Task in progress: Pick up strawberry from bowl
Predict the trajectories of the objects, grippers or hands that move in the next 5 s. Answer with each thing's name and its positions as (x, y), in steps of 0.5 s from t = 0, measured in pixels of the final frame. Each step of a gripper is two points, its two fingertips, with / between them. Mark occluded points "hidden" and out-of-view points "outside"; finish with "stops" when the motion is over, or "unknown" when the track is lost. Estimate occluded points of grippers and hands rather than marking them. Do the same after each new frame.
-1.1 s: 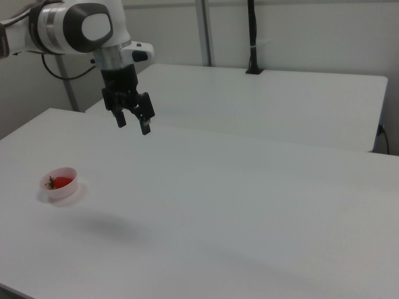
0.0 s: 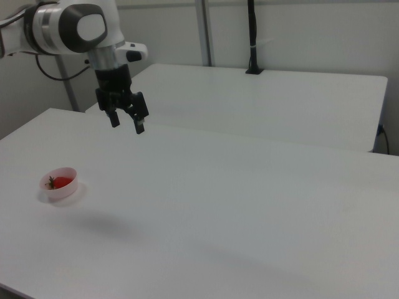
red strawberry: (60, 183) (60, 183) (60, 183) (60, 183) (60, 183) (60, 183) (61, 182) (62, 180) (69, 163) (101, 172) (136, 186)
gripper: (141, 133)/(118, 127) (97, 133)/(77, 128) (74, 154)/(58, 148) (63, 176)/(53, 169) (61, 183)/(53, 174) (64, 185)/(57, 176) (65, 191)/(60, 184) (64, 185)/(60, 180) (66, 169)/(60, 165) (128, 174)/(117, 172) (159, 187)/(146, 185)

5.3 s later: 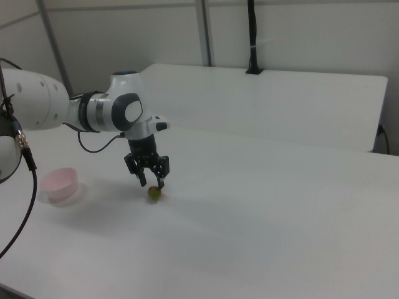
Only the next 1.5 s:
red strawberry: (154, 193) (150, 195) (146, 197) (142, 199)
gripper: (161, 188)/(145, 186) (164, 169)/(140, 167) (153, 135)/(129, 132) (136, 130)/(114, 124)

